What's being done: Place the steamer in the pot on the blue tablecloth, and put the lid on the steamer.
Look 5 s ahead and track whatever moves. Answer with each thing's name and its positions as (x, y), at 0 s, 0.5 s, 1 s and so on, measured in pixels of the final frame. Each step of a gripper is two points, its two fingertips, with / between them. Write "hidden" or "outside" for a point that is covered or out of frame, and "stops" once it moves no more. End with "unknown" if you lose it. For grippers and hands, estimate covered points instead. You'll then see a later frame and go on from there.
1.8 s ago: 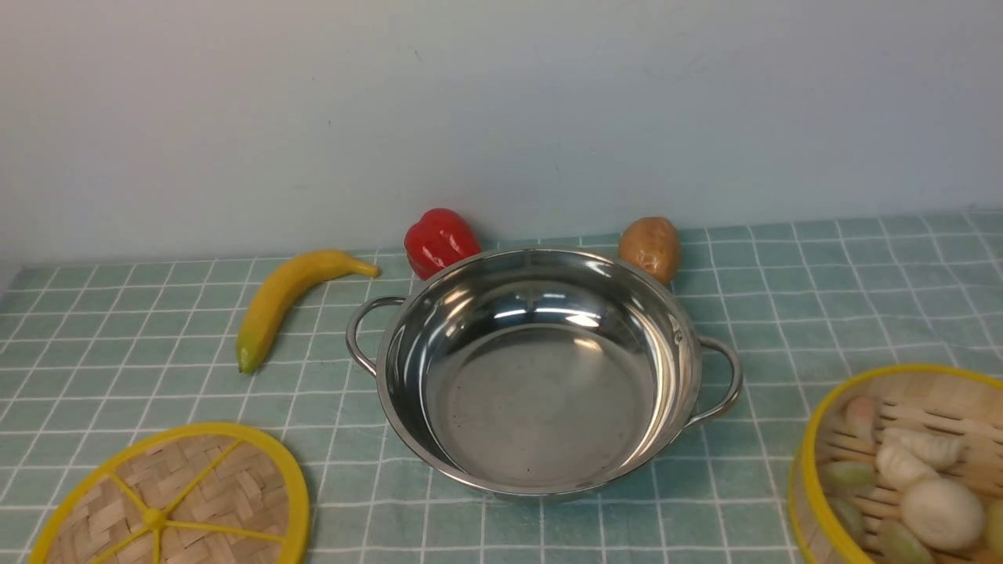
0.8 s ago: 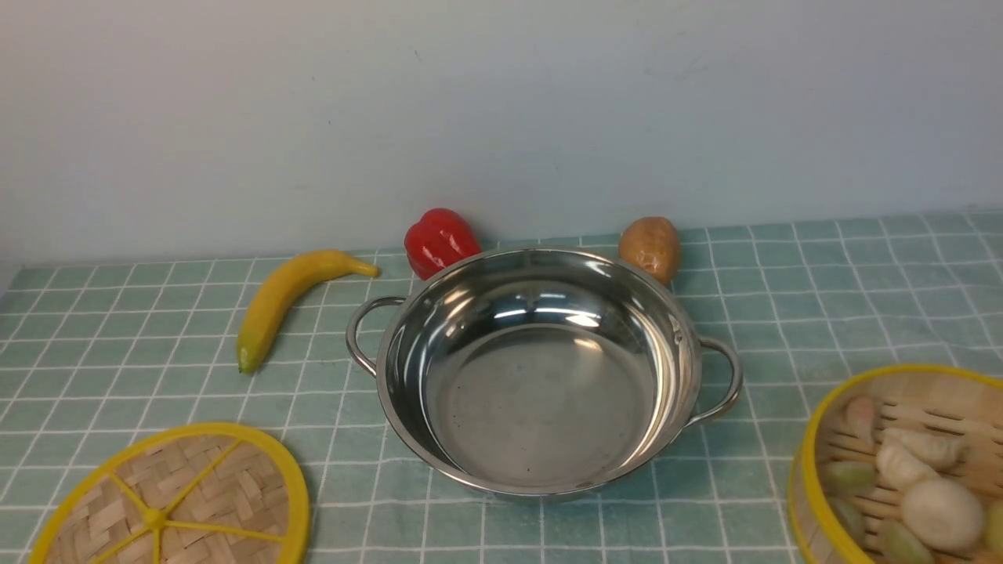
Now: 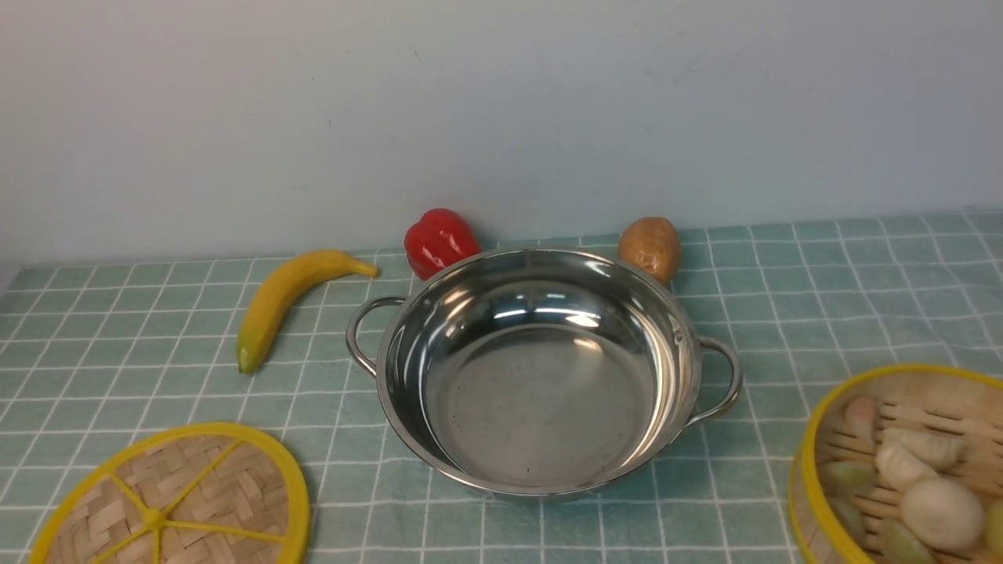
bamboo steamer with yellow rim, holding dumplings and buns: (931, 486) (931, 486) (931, 486) (931, 486) (931, 486) (931, 486) (947, 484) (940, 392) (778, 275) (601, 277) (561, 306)
robot's right gripper: outside (931, 558)/(956, 534) outside/(897, 560) outside/(903, 549) outside outside outside (906, 492)/(914, 485) (743, 326)/(750, 318) (554, 371)/(558, 361) (536, 411)/(538, 400)

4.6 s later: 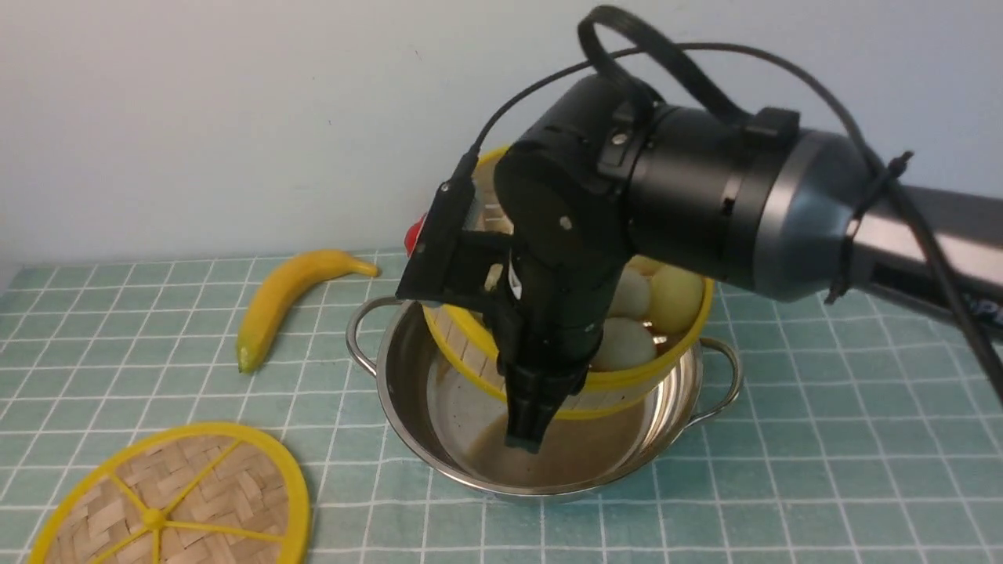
bamboo steamer with yellow rim, holding dumplings and buns: (566, 282) (560, 312) (553, 342) (547, 370) (542, 373) stops
robot's right gripper: (541, 379)/(545, 368) (536, 416)/(538, 405) (531, 443)/(533, 433) (526, 455)/(529, 445) (527, 465)/(529, 455) (526, 465)/(530, 443) (519, 447)/(530, 398) (574, 241)/(577, 234) (631, 81)/(632, 79) (800, 78)/(806, 75) outside

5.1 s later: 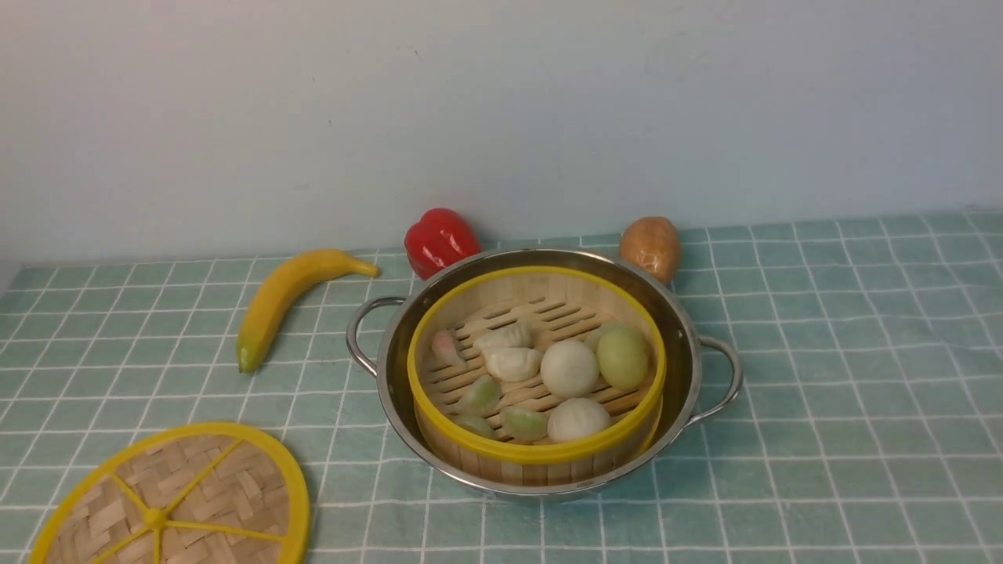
robot's left gripper: outside outside outside outside outside outside (32, 539)/(77, 533) outside outside (22, 534)/(71, 538) (123, 507)/(162, 509)

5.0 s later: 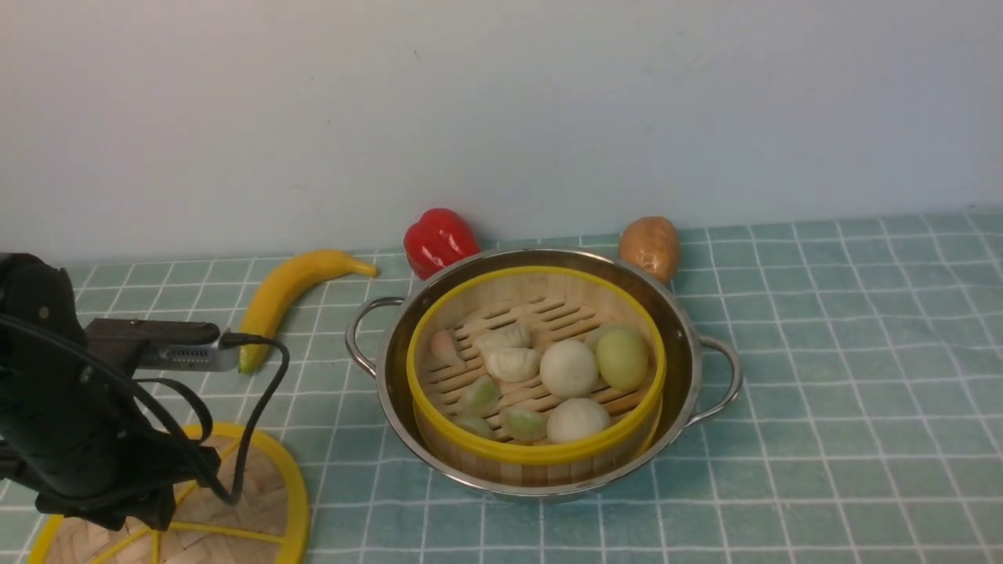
woven bamboo lid with yellow rim and spokes: (165, 528) (165, 528) (159, 505) (162, 452) (281, 338) (488, 305) (506, 315) (523, 324) (534, 332) (533, 338) (534, 347)
robot's left gripper: (123, 508)/(163, 511) (130, 510)/(168, 512) (144, 518)/(161, 519) (112, 407)/(131, 408) (234, 295)/(249, 303) (461, 262)/(470, 274) (493, 286)/(502, 297) (507, 290)/(515, 302) (514, 286)/(522, 298) (514, 288)/(521, 300) (518, 295)/(525, 307)

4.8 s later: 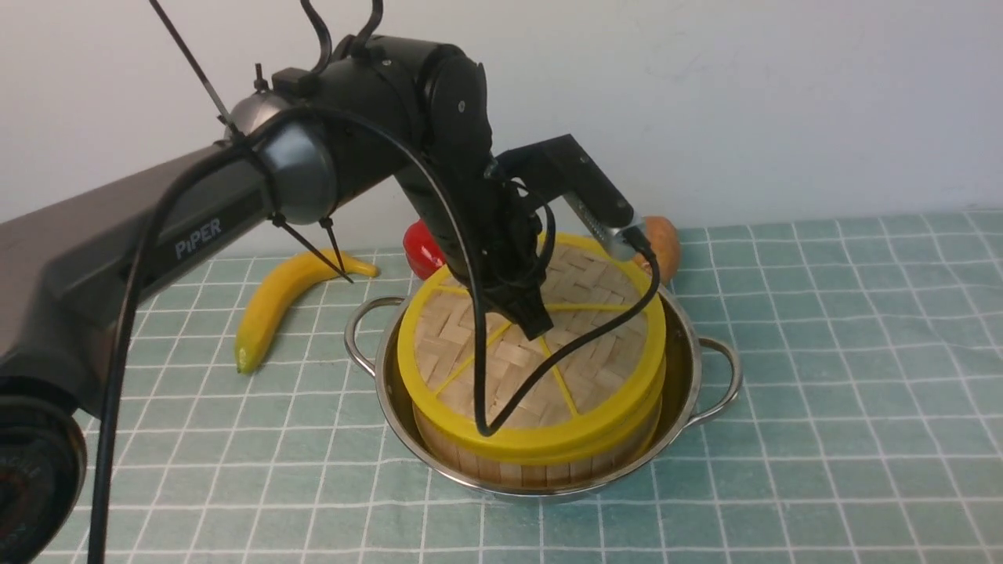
robot's left gripper: (515, 299)/(522, 311) (524, 294)/(531, 306) (527, 296)/(533, 308) (527, 297)/(533, 309) (522, 298)/(534, 318) (508, 263)/(523, 288) (426, 30)/(458, 54) outside/(471, 8) (489, 175)/(518, 191) (496, 258)/(523, 272) (482, 312)/(504, 322)

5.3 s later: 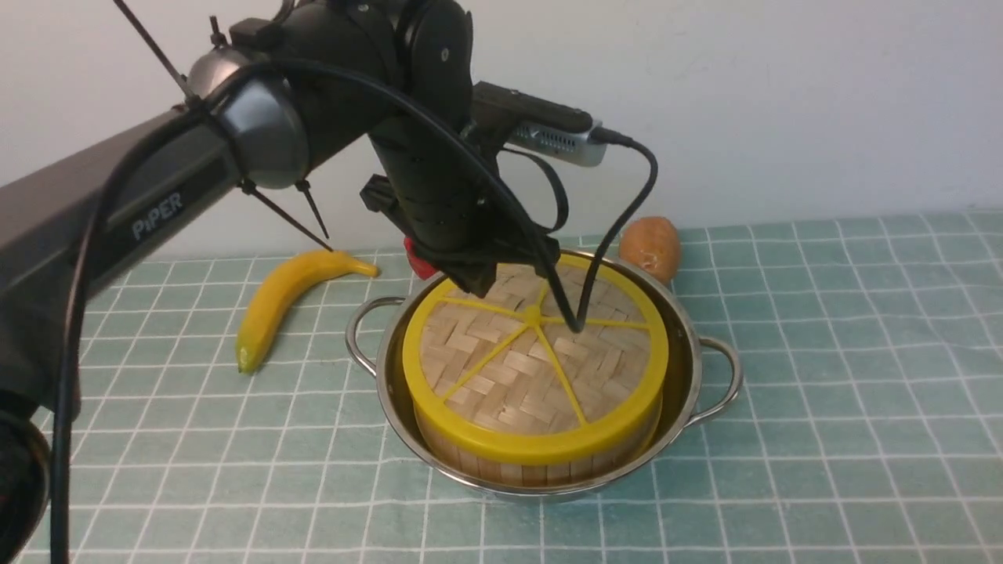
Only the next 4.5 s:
robot's left gripper: (474, 280)/(481, 283) (505, 325)/(505, 325) (531, 334)/(531, 335) (545, 318)/(546, 319) (527, 97)/(529, 98) outside (73, 77)/(81, 80) (11, 502)/(22, 502) outside outside

